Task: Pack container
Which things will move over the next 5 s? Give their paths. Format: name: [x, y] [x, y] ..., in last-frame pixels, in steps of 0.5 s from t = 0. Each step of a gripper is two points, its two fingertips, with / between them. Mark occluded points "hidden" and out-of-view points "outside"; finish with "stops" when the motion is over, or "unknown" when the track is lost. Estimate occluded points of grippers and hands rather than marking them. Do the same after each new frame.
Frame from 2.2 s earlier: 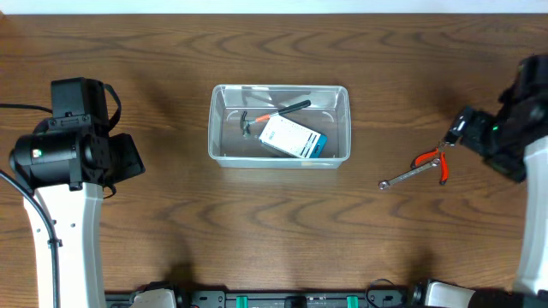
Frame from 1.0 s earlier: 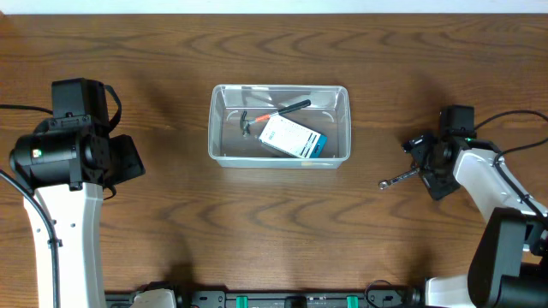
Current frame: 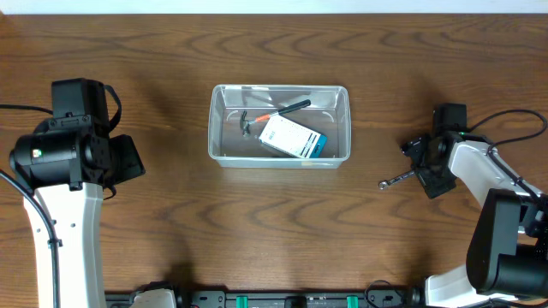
silver wrench: [409, 174] [409, 174] [409, 174] [415, 183] [415, 182] [378, 102] hidden [299, 139] [289, 157] stops
robot's right gripper: [410, 156]/[427, 187] [405, 169]/[428, 201] [407, 175]/[421, 195] [412, 184]/[415, 187] [413, 185]/[414, 187] [376, 103]/[378, 103] [310, 106]/[311, 104] [300, 142]/[300, 140] [290, 133]/[306, 100] [422, 72]/[463, 99] [422, 117]/[440, 148]

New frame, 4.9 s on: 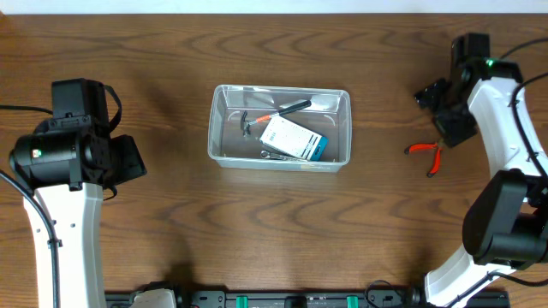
red-handled pliers: [427, 157] [427, 157] [427, 157] [427, 157] [427, 157] [414, 144] [340, 123] [281, 110] [281, 122] [282, 135] [282, 138]
robot's left gripper: [93, 174]/[129, 164] [94, 176]/[129, 165] [94, 178]/[129, 167] [94, 178]/[129, 167] [94, 178]/[129, 168] [94, 177]/[129, 167] [94, 177]/[129, 167] [94, 177]/[129, 167] [94, 178]/[129, 167] [87, 176]/[123, 164] [31, 126]/[95, 101]
robot's right gripper: [424, 109]/[445, 140] [414, 132]/[428, 159] [412, 140]/[424, 165] [414, 147]/[420, 162] [415, 155]/[415, 155] [413, 130]/[414, 130] [326, 87]/[327, 87] [282, 125]/[282, 124] [293, 149]/[294, 147] [290, 146]/[297, 115] [351, 10]/outside

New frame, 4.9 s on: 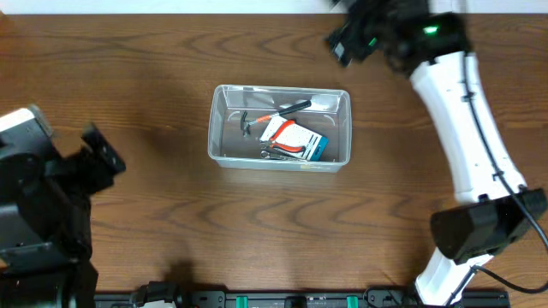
robot's left gripper: [30, 149]/[93, 124] [96, 103]/[149, 93] [135, 148]/[189, 151] [118, 205]/[173, 206] [119, 212]/[174, 213] [119, 212]/[174, 213] [119, 212]/[174, 213] [119, 212]/[174, 213] [119, 212]/[174, 213] [117, 215]/[171, 214] [130, 184]/[180, 180]
robot's right gripper: [330, 34]/[368, 4] [420, 12]/[471, 13] [449, 91]/[508, 98] [427, 190]/[482, 197] [424, 205]/[478, 212] [430, 202]/[485, 209] [403, 166]/[451, 166] [396, 172]/[444, 171] stops

